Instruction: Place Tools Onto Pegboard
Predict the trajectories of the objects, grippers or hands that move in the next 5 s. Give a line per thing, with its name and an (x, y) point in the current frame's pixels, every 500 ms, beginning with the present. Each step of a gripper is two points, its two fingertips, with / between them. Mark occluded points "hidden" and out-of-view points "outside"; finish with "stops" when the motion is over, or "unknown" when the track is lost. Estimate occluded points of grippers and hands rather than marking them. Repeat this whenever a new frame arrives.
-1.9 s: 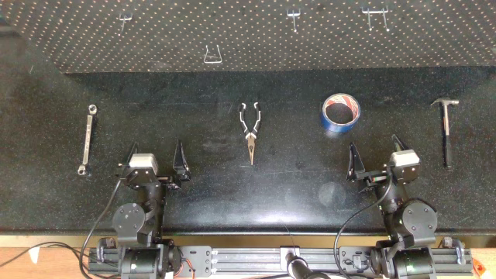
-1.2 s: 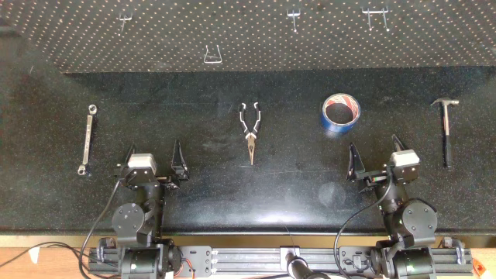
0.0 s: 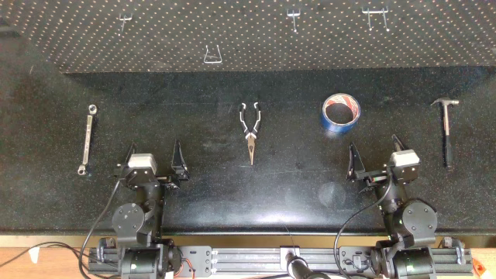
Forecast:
robot's left gripper: (137, 143)/(177, 141) (137, 143)/(177, 141) (137, 143)/(177, 141) (137, 143)/(177, 141) (126, 155)/(166, 152) (61, 188)/(103, 176) (64, 189)/(102, 182) (65, 151)/(101, 149) (65, 141)/(99, 137) (78, 134)/(112, 131) (77, 134)/(111, 131)

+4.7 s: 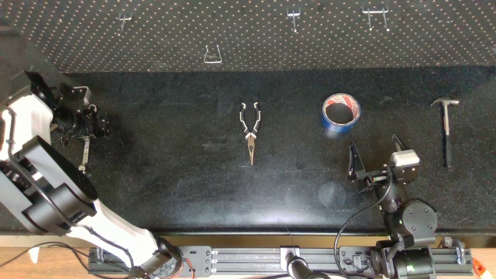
silver ring wrench: (88, 140) (88, 140) (88, 140) (87, 138) (87, 135) (81, 125) (123, 102) (130, 85) (128, 76) (130, 70) (128, 68)
robot's left gripper: (78, 134)/(112, 131) (77, 134)/(111, 131) (78, 136)/(111, 134) (93, 134)/(94, 134) (92, 132)/(93, 132) (73, 123)/(74, 123) (123, 100)/(124, 100) (127, 69)/(128, 69) (125, 70)/(126, 70) (127, 65)/(128, 65) (127, 65)/(128, 65)

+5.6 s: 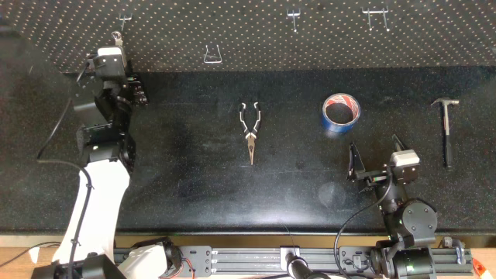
silver ring wrench: (129, 66) (129, 64) (130, 62) (134, 55) (136, 49) (138, 47) stops
robot's left gripper: (128, 63)/(129, 63) (129, 62)/(129, 62) (130, 61)/(131, 61) (126, 58)/(133, 58) (110, 72)/(151, 68) (82, 124)/(128, 113) (93, 147)/(139, 135) (194, 146)/(233, 145) (219, 120)/(258, 119) (233, 113)/(270, 114) (226, 128)/(261, 126)

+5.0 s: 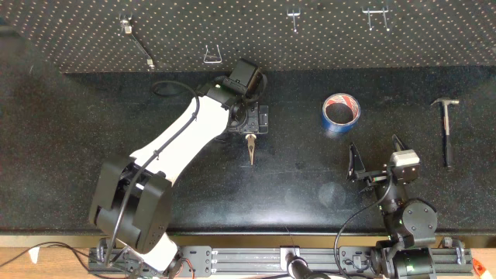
black and white needle-nose pliers: (250, 132) (250, 132) (250, 132) (250, 132) (250, 132) (250, 132) (250, 132) (251, 131) (241, 133) (230, 136) hidden
robot's left gripper: (226, 128)/(261, 126) (226, 124)/(261, 123) (228, 121)/(263, 117) (229, 122)/(263, 117) (231, 121)/(266, 116) (233, 121)/(267, 115) (233, 122)/(266, 117) (241, 122)/(258, 119) (240, 122)/(258, 119) (222, 128)/(241, 126) (178, 136)/(200, 131)

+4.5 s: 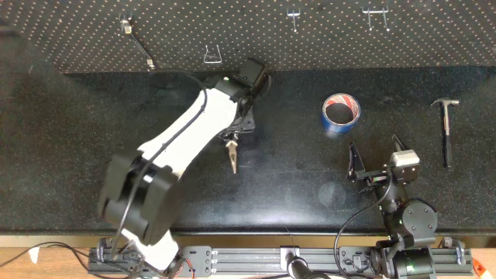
black and white needle-nose pliers: (230, 136) hidden hidden (181, 42) (176, 50) (185, 47) (195, 45) (203, 46) (208, 48) (210, 50) (212, 52)
robot's left gripper: (222, 128)/(241, 126) (178, 136)/(200, 131) (182, 51)/(206, 48) (172, 29)/(197, 25) (177, 33)/(202, 30) (183, 31)/(207, 28) (190, 34)/(213, 32) (192, 32)/(214, 31) (197, 38)/(221, 37) (185, 50)/(228, 54) (132, 118)/(175, 116)

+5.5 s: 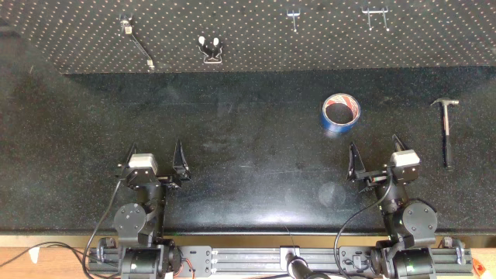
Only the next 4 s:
blue tape roll: (340, 113) (340, 113) (340, 113) (340, 113) (340, 113) (340, 113) (335, 103) (321, 79) (307, 55)
robot's left gripper: (138, 143)/(178, 141) (132, 144)/(173, 140) (154, 141)/(193, 144) stops
robot's right gripper: (352, 140)/(391, 134) (352, 140)/(391, 134) (352, 140)/(391, 134) (358, 137)/(397, 134) (339, 92)/(377, 90) (307, 99)/(342, 98) (307, 110)/(342, 109) (328, 112)/(330, 112) (308, 61)/(309, 61)

